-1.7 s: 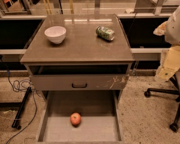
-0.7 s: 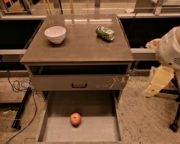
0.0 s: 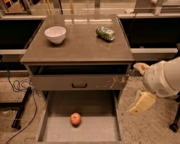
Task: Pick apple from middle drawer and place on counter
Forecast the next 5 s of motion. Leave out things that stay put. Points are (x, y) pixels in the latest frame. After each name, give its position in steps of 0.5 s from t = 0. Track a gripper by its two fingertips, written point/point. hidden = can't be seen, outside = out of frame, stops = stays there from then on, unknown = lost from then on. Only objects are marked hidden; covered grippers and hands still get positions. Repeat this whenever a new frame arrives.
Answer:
robot gripper: (128, 111)/(134, 66) (123, 119)/(129, 74) (116, 120)/(123, 77) (107, 117)/(115, 79) (99, 124)/(108, 89) (90, 132)/(100, 98) (85, 134)/(94, 101) (81, 133)/(89, 102) (77, 132)/(84, 104) (73, 134)/(80, 106) (71, 135)/(77, 107)

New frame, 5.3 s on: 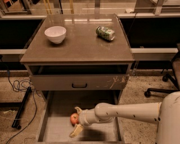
red apple: (76, 119) (76, 119) (76, 119) (76, 119) (75, 119) (75, 120) (74, 120) (74, 115) (74, 110) (77, 106) (80, 100)
robot gripper: (70, 136)/(75, 108) (71, 135)/(76, 106) (73, 134)/(77, 107) (72, 131)/(76, 110) (72, 129)/(75, 112) (72, 128)/(74, 112) (71, 127)/(74, 113) (72, 122)/(74, 108) (72, 117)/(73, 102) (75, 113)/(76, 97) (78, 108)/(78, 91)

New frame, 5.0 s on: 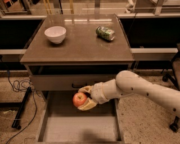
red apple: (80, 100) (82, 98) (86, 87) (94, 79) (98, 80) (95, 72) (94, 57) (86, 48) (82, 45) (80, 45) (81, 46)
robot gripper: (78, 108)/(78, 91) (79, 106)/(80, 89) (83, 96)/(85, 76) (89, 89)/(94, 68) (93, 89)/(98, 69) (90, 82)/(96, 62) (89, 66)/(94, 47) (82, 56)/(86, 39) (78, 52)/(82, 36) (76, 51)/(80, 37) (77, 52)/(80, 38)

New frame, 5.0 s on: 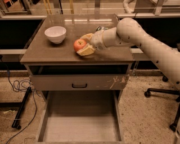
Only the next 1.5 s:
robot gripper: (77, 52)/(80, 38) (77, 52)/(80, 38) (78, 57)/(83, 34) (79, 61)/(86, 31)

